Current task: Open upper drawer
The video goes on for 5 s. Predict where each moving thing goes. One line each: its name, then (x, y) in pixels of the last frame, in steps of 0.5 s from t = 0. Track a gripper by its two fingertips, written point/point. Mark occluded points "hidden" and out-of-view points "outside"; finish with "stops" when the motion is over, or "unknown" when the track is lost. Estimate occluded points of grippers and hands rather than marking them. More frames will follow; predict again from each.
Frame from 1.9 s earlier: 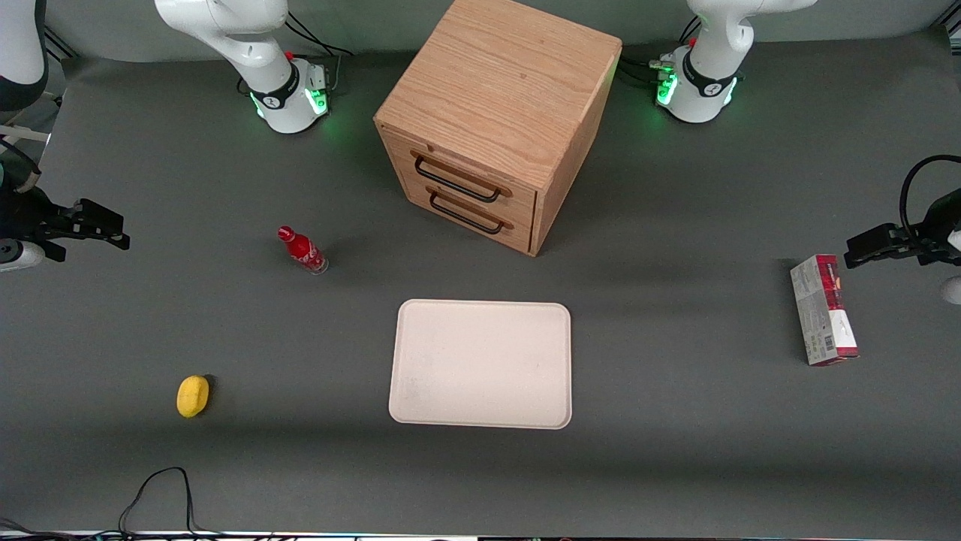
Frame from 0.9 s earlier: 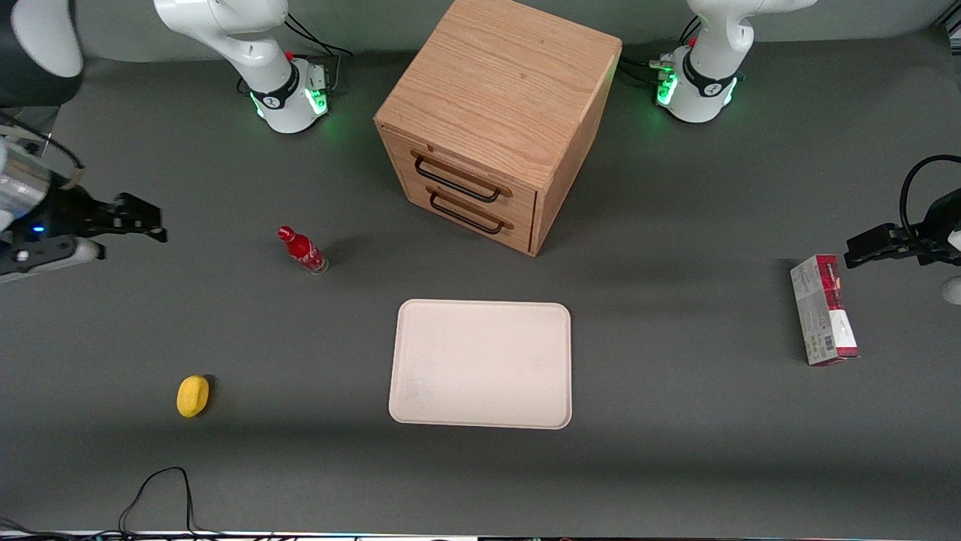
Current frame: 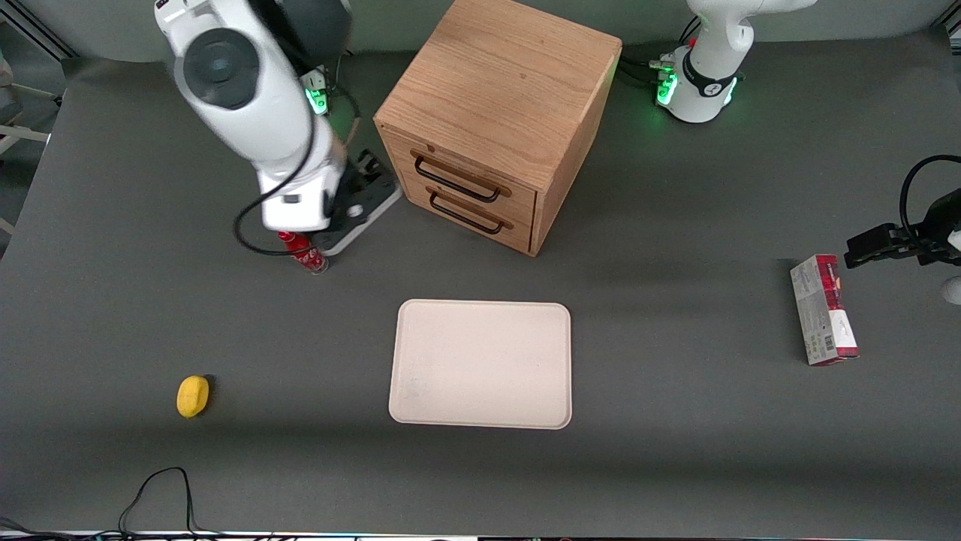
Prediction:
upper wooden drawer: (493, 116) (493, 116) (493, 116) (493, 116) (493, 116) (493, 116) (493, 116) (492, 117) (486, 128) (476, 145) (463, 167)
gripper: (342, 234)/(384, 196) (405, 218)/(438, 177) (424, 206)/(455, 165) (427, 195)/(454, 150) (426, 201)/(451, 157) (429, 216)/(454, 174) (430, 222)/(455, 182) (430, 225)/(455, 186) (421, 240)/(447, 202) (413, 258)/(439, 219) (394, 286)/(422, 246)

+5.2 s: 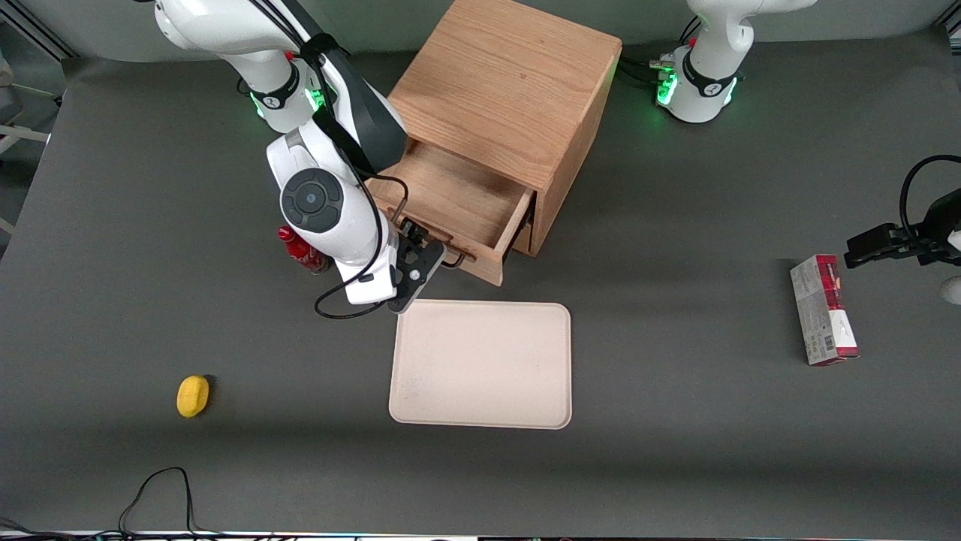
upper wooden drawer: (459, 174) (449, 192) (443, 203) (436, 216) (429, 228) stops
gripper: (391, 290)/(419, 251) (381, 307)/(410, 269) (367, 326)/(396, 286) (363, 337)/(394, 298) (352, 347)/(384, 308) (348, 351)/(380, 313) (345, 355)/(378, 317) (330, 356)/(366, 313) (263, 326)/(314, 285) (148, 286)/(212, 265) (66, 258)/(124, 250)

